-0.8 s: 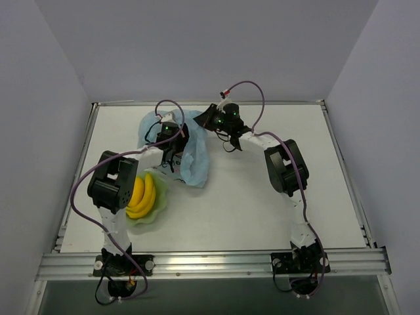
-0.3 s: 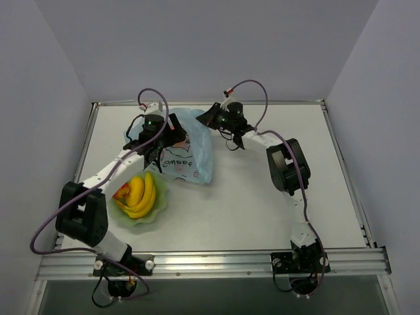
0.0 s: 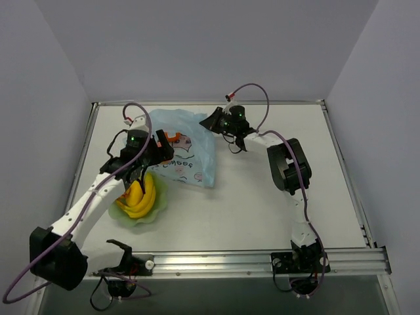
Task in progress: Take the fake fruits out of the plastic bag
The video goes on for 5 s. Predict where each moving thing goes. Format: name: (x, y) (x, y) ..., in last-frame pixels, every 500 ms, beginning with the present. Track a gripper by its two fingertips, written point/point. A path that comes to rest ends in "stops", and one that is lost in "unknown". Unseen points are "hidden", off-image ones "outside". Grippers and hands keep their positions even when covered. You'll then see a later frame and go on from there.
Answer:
light blue plastic bag: (175, 146) (174, 149) (174, 149) (174, 149) (174, 149) (176, 149) (178, 149) (176, 142) (177, 136) (178, 134) (180, 139)
fake peach: (162, 155) hidden hidden (137, 195) stops
fake orange: (172, 135) (171, 135) (171, 135) (171, 135) (171, 135) (171, 135) hidden hidden hidden hidden (175, 148)
robot's left gripper: (158, 153)/(174, 148) (126, 188)/(144, 181) (128, 190)/(145, 183) (128, 190)/(149, 182) (138, 172)/(158, 165) (164, 154)/(180, 151) (166, 144)/(183, 141) (172, 128)/(190, 125) (177, 121)/(194, 119) (179, 117)/(192, 114) (172, 142)/(185, 138)
robot's right gripper: (199, 124)/(199, 124) (199, 131)/(199, 131) (199, 130)/(199, 130) (199, 130)/(199, 130) (199, 130)/(199, 130) (200, 130)/(200, 130) (200, 129)/(200, 129) (199, 129)/(199, 129) (197, 132)/(197, 132) (198, 133)/(198, 133) (202, 136)/(202, 136)

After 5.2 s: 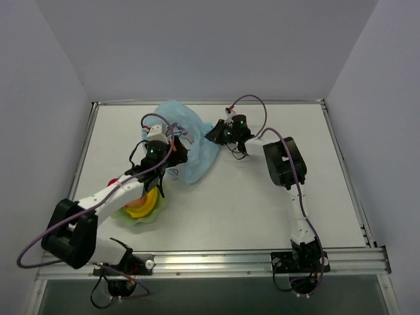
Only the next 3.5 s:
light blue plastic bag: (181, 141) (180, 142) (175, 145) (175, 144) (173, 144) (161, 143) (156, 142) (156, 142)
fake orange: (175, 148) (148, 182) (150, 200) (155, 198) stops
robot's left gripper: (173, 152)/(187, 149) (147, 187)/(162, 183) (150, 209)/(165, 205) (155, 205)/(170, 201) (152, 203)/(173, 197) (155, 183)/(176, 180) (136, 164)/(160, 163) (115, 174)/(139, 175)
robot's right gripper: (203, 138)/(203, 138) (204, 136)/(204, 136) (200, 137)/(200, 137) (199, 135)/(199, 135) (198, 134)/(198, 134) (180, 119)/(180, 119) (184, 110)/(198, 115) (224, 144)/(242, 138)

